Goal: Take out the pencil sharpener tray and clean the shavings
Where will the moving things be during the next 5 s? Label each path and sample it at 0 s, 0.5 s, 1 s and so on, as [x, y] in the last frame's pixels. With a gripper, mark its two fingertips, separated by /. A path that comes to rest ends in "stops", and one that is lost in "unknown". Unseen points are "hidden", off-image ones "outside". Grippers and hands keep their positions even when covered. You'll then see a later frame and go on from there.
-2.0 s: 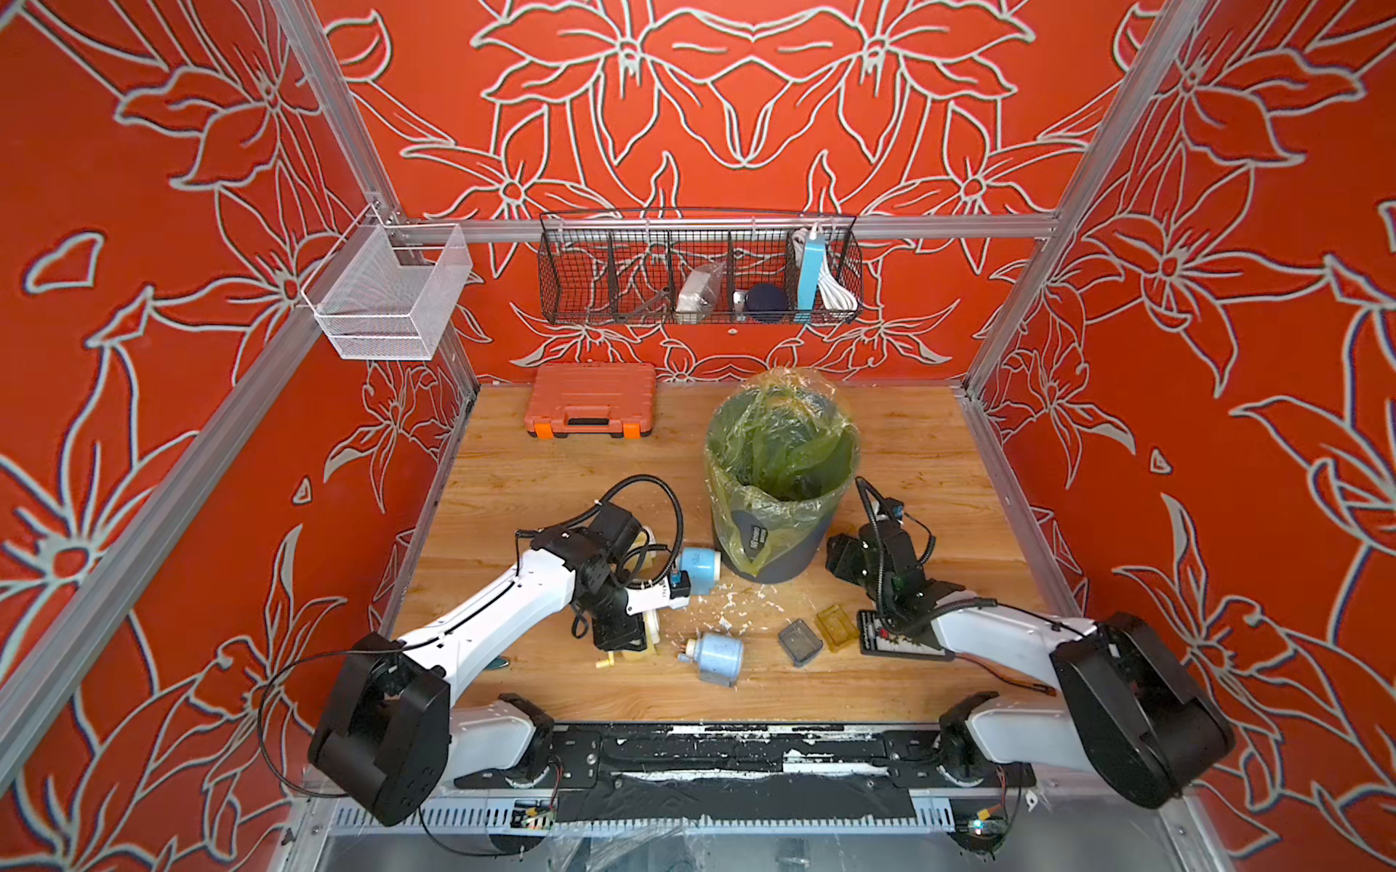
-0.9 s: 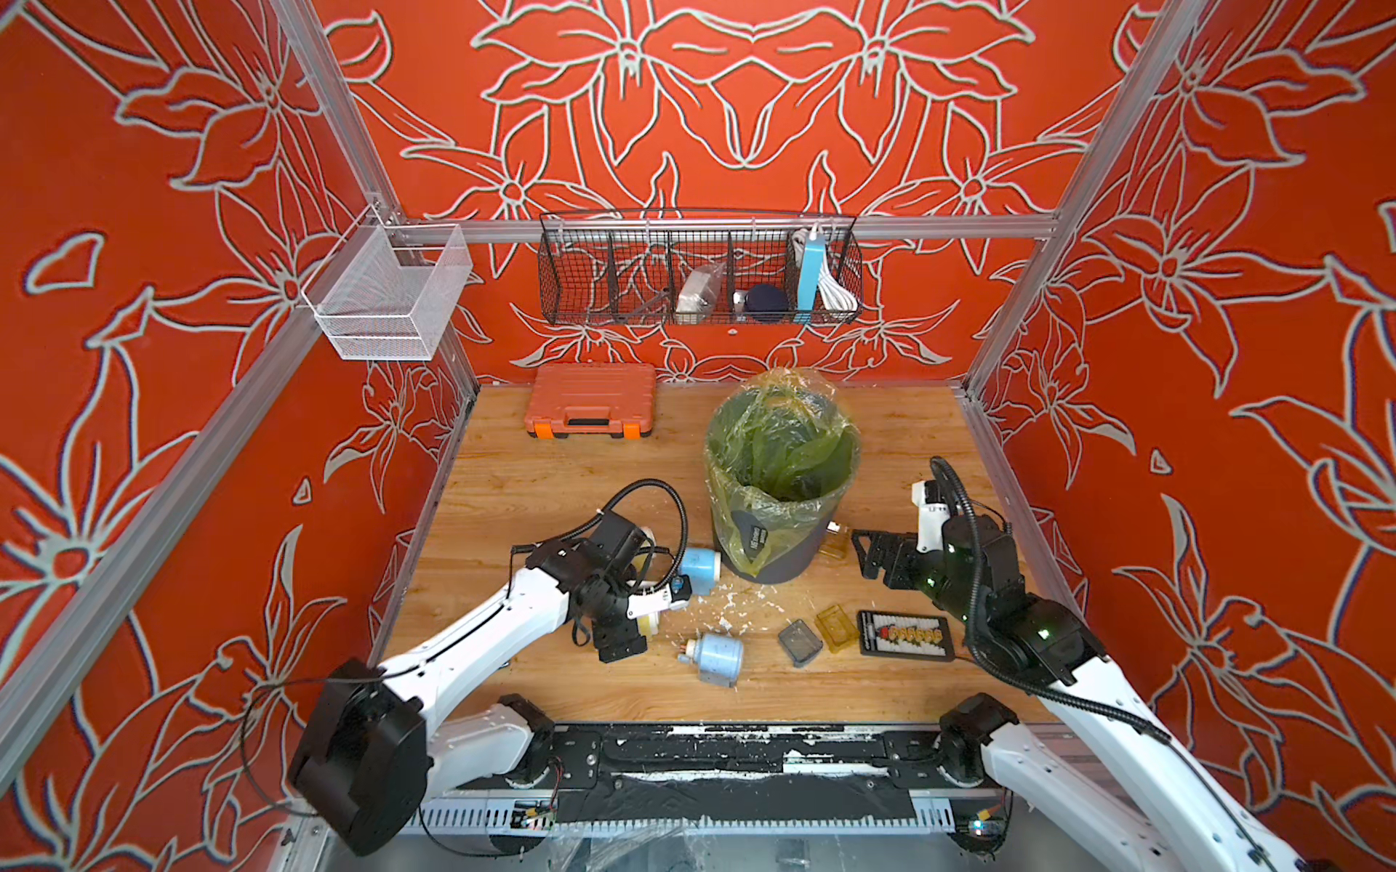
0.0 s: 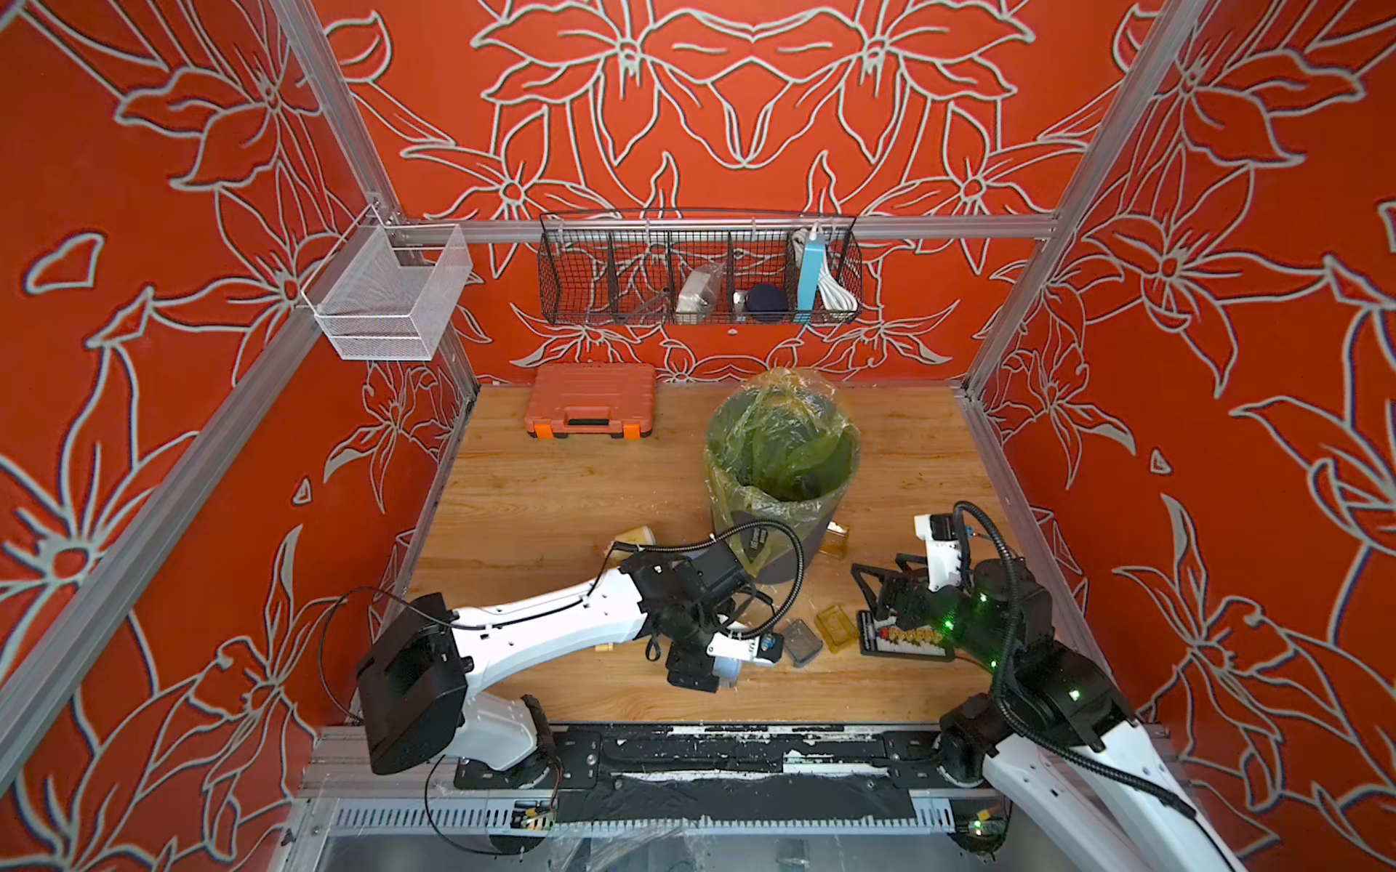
robot's right gripper: [853, 567]/[895, 559] [852, 576]/[895, 566] [839, 587]/[867, 549] [771, 673]/[776, 604] [744, 682]/[749, 619] [736, 698]/[736, 632] [736, 696]/[736, 633] [736, 688]/[737, 639] stops

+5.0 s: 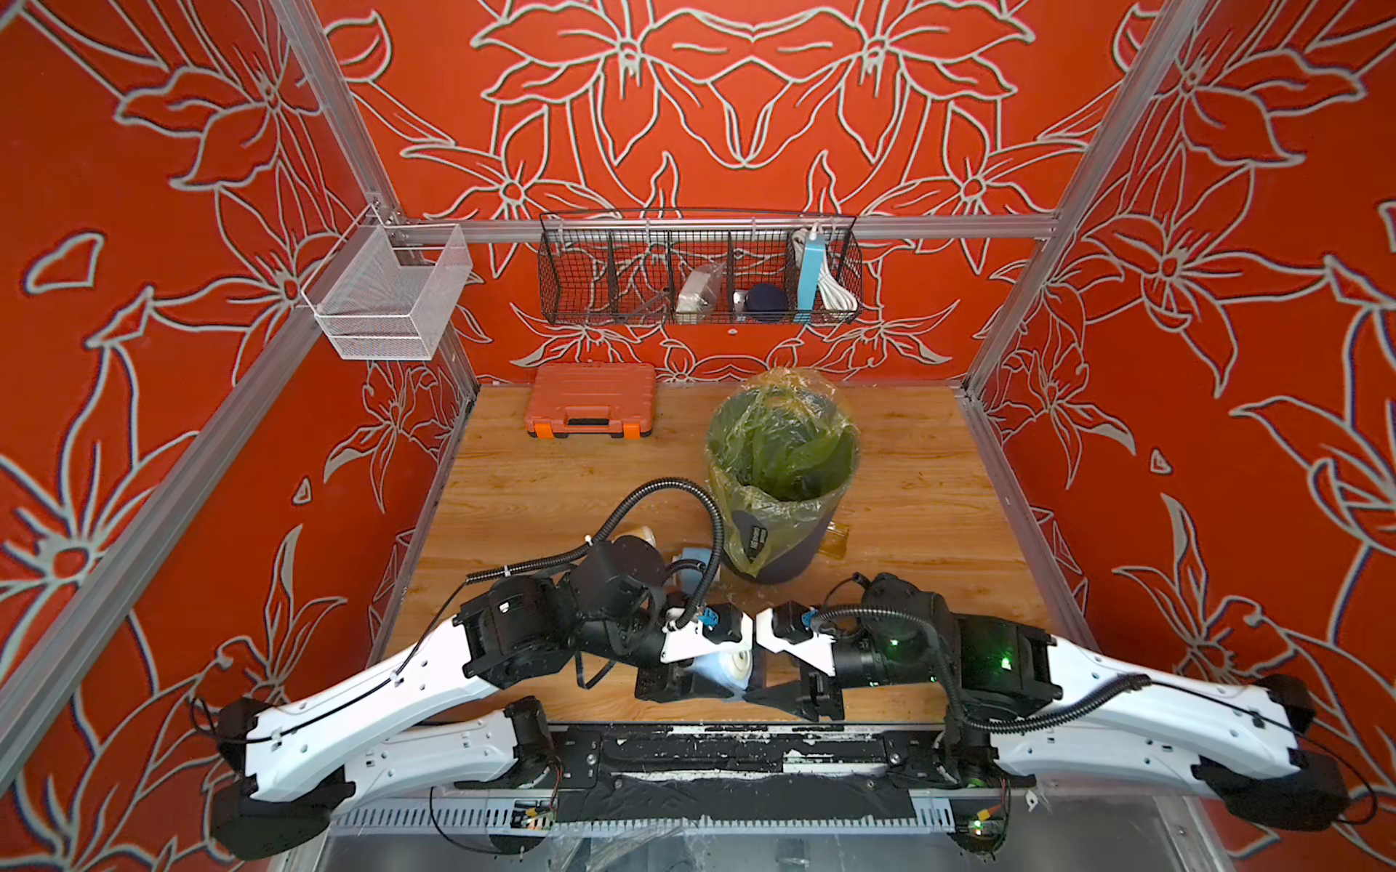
clear grey shavings tray: [750, 667] [749, 667] [748, 667] [760, 664] [786, 654] [834, 607] [877, 560] hidden hidden [862, 567] [862, 567]
robot's left gripper: [732, 643]/[730, 691] [732, 642]/[730, 690] [732, 639]/[729, 686] [734, 641]/[731, 689] [732, 649]/[729, 696] [720, 645]/[718, 690] [718, 654]/[715, 695] [709, 652]/[708, 689] [707, 648]/[708, 685] stops
robot's right gripper: [745, 692]/[746, 644] [744, 694]/[745, 643] [744, 694]/[745, 641] [749, 691]/[750, 642] [789, 680]/[792, 631] [820, 629]/[840, 592] [895, 546]/[936, 547] [886, 548]/[919, 560] [860, 537]/[888, 549] [851, 547]/[893, 562] [862, 544]/[911, 560]

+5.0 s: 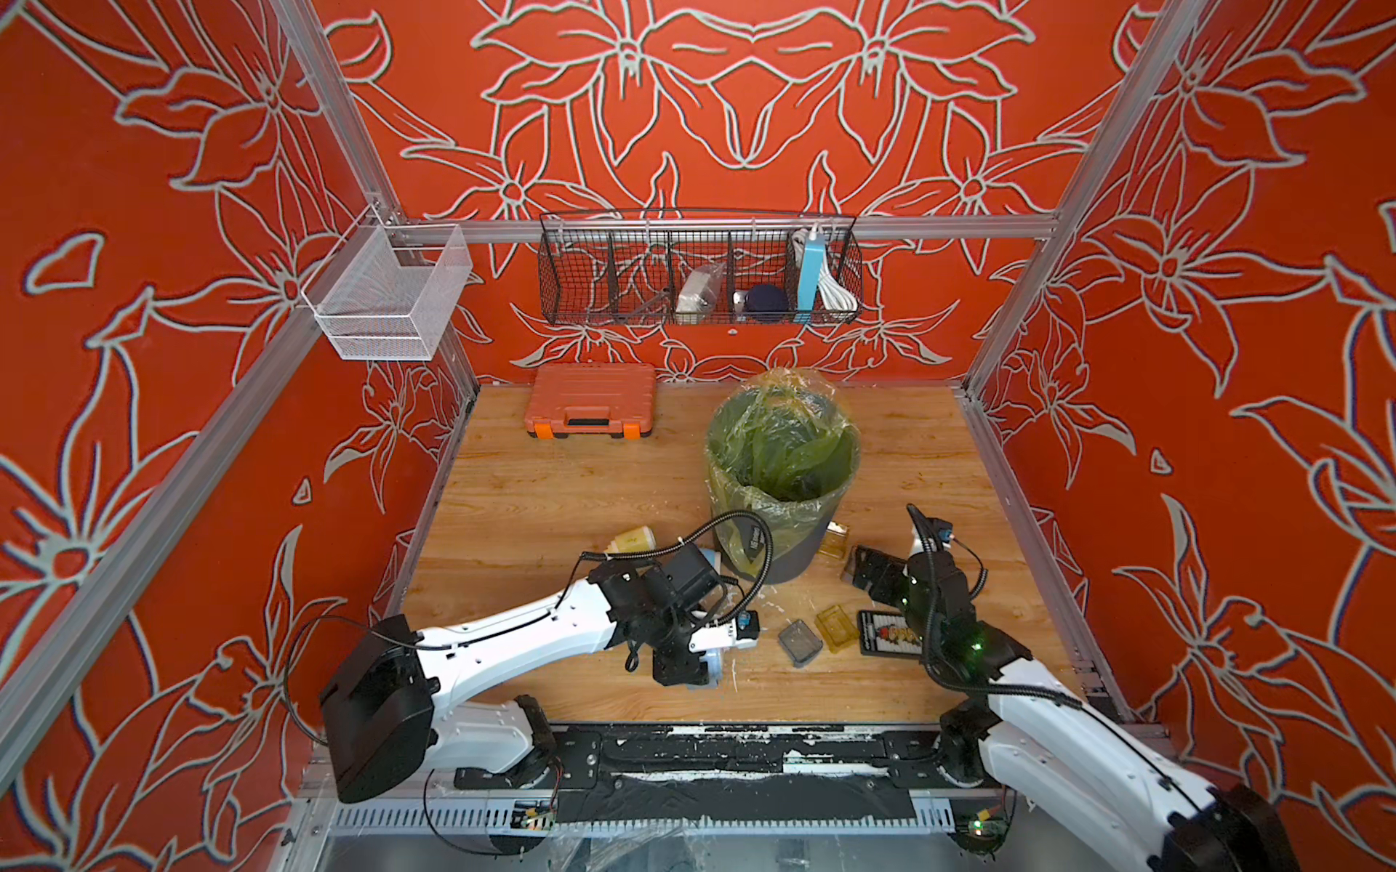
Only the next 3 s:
robot's left gripper: [701, 643]/[703, 679] [700, 624]/[704, 658] [703, 603]/[709, 663] [654, 571]/[681, 635] [532, 529]/[586, 528] [519, 530]/[572, 521] [538, 524]/[587, 519]
robot's right gripper: [861, 547]/[909, 562] [882, 525]/[936, 536] [890, 528]/[948, 533] [914, 506]/[982, 509] [935, 494]/[994, 509] [927, 517]/[986, 530] [902, 512]/[957, 516]

